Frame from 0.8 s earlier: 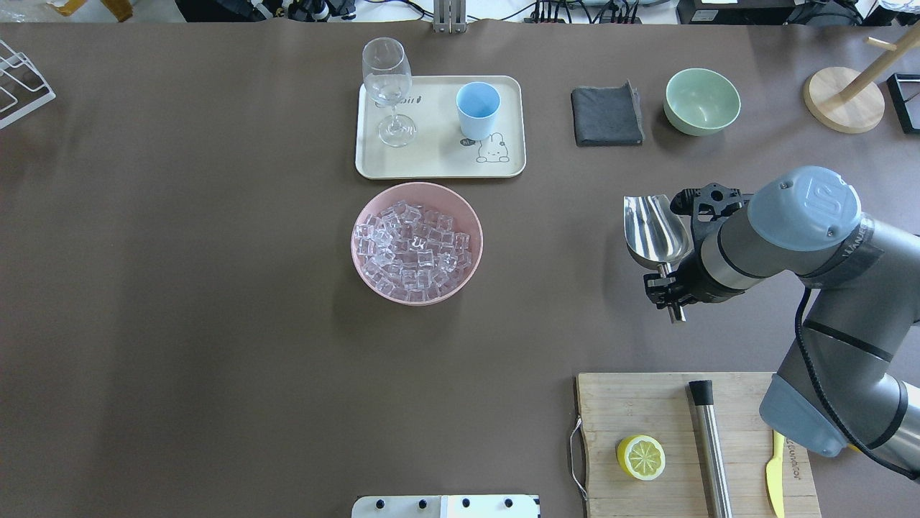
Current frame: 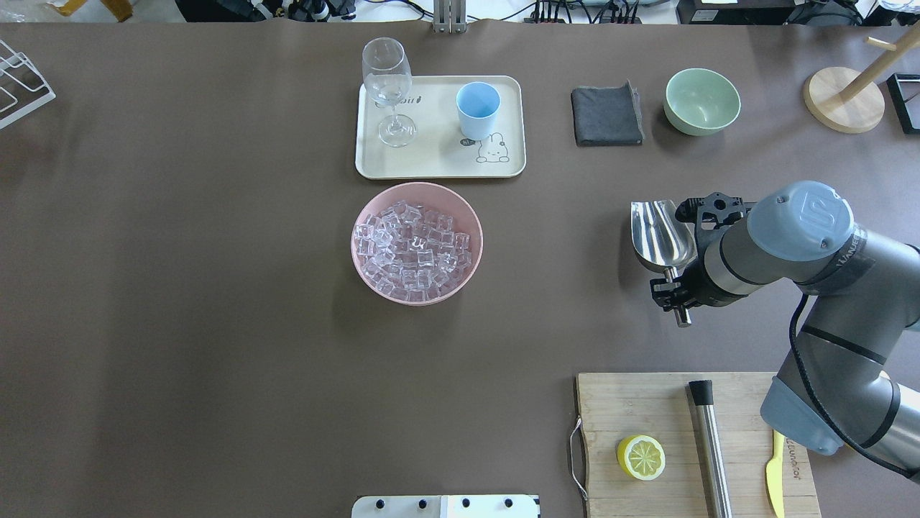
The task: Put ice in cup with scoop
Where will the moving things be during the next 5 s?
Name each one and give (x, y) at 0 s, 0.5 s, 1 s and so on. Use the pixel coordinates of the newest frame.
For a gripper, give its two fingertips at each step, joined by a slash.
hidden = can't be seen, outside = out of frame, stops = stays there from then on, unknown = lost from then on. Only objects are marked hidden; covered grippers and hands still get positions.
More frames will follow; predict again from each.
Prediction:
robot's right gripper: (664, 305)/(677, 304) (659, 306)/(673, 305) (640, 316)/(692, 311) (681, 299)/(736, 287) (755, 272)/(810, 259) (850, 235)/(909, 224) outside outside outside outside outside

